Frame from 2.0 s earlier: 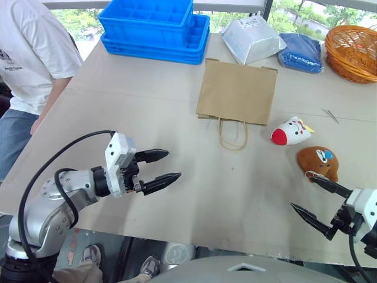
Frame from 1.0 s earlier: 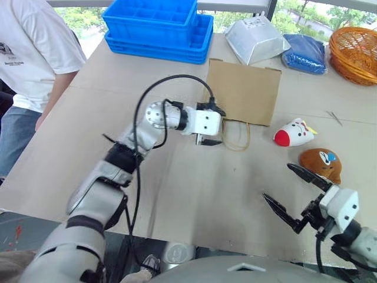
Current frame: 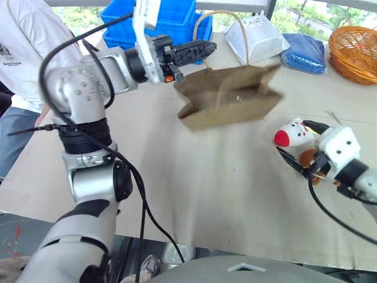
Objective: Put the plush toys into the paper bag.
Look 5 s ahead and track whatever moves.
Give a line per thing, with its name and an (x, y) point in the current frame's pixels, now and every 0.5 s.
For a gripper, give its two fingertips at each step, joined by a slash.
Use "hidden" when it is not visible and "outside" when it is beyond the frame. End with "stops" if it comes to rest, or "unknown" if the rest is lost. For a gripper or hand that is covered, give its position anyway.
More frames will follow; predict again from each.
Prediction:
brown paper bag: (229, 96) (212, 109) (196, 111) (184, 112) (209, 116) (210, 123) (209, 124) (207, 115) (191, 114) (196, 129) (201, 130)
white plush toy with red hat: (294, 133) (278, 112) (258, 87) (224, 70) (224, 34) (245, 37) (233, 80) (209, 116) hidden hidden hidden
left gripper: (216, 44)/(216, 47) (212, 58)/(213, 61) (206, 74)/(207, 76) (199, 84)/(199, 87) (206, 78)/(206, 80) (224, 75)/(224, 80) (211, 84)/(212, 87) (209, 67)/(209, 70) (197, 58)/(198, 61) (226, 84)/(227, 87) (235, 86)/(235, 88)
right gripper: (303, 121)/(276, 146) (284, 98)/(265, 117) (262, 74)/(251, 85) (227, 60)/(222, 64) (233, 17)/(227, 21) (254, 19)/(248, 22) (243, 75)/(237, 78) (217, 115)/(214, 120) (229, 113)/(216, 124) (318, 118)/(293, 140) (326, 148)/(311, 163)

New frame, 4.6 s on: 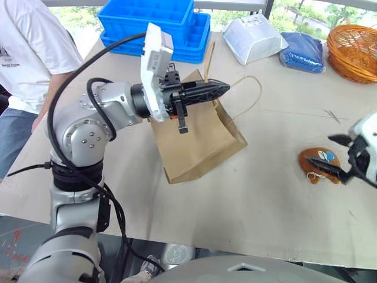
brown paper bag: (197, 130) (202, 130) (208, 132) (210, 136) (196, 140) (194, 140) (195, 141) (200, 137) (230, 120) (242, 116) (240, 114)
white plush toy with red hat: hidden hidden hidden hidden hidden hidden hidden hidden (225, 117) hidden (252, 117)
brown plush toy: (319, 165) (321, 166) (307, 157) (240, 119) (227, 136) hidden hidden hidden hidden hidden (220, 126)
left gripper: (229, 85)/(230, 88) (236, 86)/(237, 89) (242, 87)/(243, 90) (245, 90)/(246, 93) (239, 97)/(239, 100) (227, 113)/(227, 116) (228, 114)/(229, 117) (226, 104)/(227, 107) (216, 64)/(217, 67) (218, 71)/(219, 74) (215, 68)/(216, 73)
right gripper: (328, 137)/(305, 159) (325, 151)/(312, 164) (308, 149)/(302, 156) (240, 105)/(234, 119) (228, 115)/(232, 148) (285, 85)/(265, 110) (256, 103)/(246, 109) (250, 95)/(248, 98) (273, 54)/(270, 58) (259, 66)/(256, 70) (261, 84)/(256, 91)

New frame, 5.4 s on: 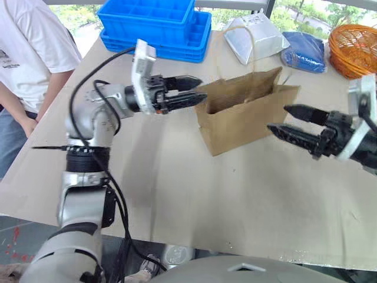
brown paper bag: (244, 110) (246, 112) (246, 113) (247, 114) (243, 110) (240, 107) (243, 110) (245, 112) (246, 115) (244, 120) (239, 141)
left gripper: (202, 81)/(207, 96) (194, 102)/(200, 119) (203, 101)/(207, 121) (210, 110)/(213, 134) (208, 115)/(212, 142) (208, 118)/(211, 146) (214, 116)/(219, 144) (219, 114)/(227, 141) (218, 117)/(223, 131) (213, 121)/(216, 123) (206, 137)/(208, 140)
right gripper: (283, 107)/(267, 126) (277, 126)/(266, 160) (253, 137)/(246, 173) (231, 136)/(226, 164) (224, 134)/(222, 149) (220, 132)/(219, 136) (219, 131)/(217, 135) (217, 129)/(215, 133) (245, 130)/(240, 139) (276, 136)/(263, 156) (269, 139)/(258, 158)

